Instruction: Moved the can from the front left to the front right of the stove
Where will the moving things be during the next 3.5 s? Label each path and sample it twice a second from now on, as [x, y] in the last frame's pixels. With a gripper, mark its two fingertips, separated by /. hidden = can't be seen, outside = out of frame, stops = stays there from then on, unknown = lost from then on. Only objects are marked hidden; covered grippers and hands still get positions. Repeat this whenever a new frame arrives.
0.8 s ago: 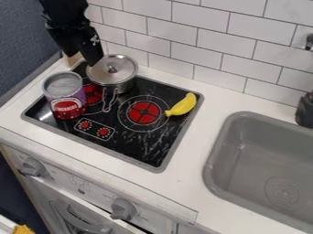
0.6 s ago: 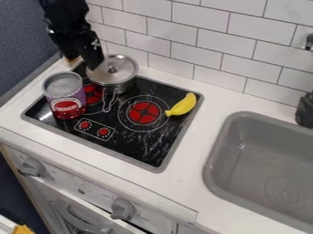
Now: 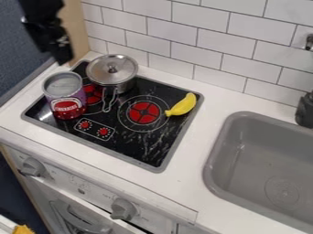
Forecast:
purple and red cherries can: [65, 95] [65, 95] [65, 95] [68, 95] [82, 94] [106, 101] [134, 115] [154, 128]
black robot gripper: [65, 63]/[59, 59] [27, 78]/[24, 74] [27, 95]/[24, 91] [38, 106]/[36, 102] [62, 112]/[60, 106] [82, 118]/[81, 112] [106, 131]/[106, 125] [122, 145]/[122, 138]

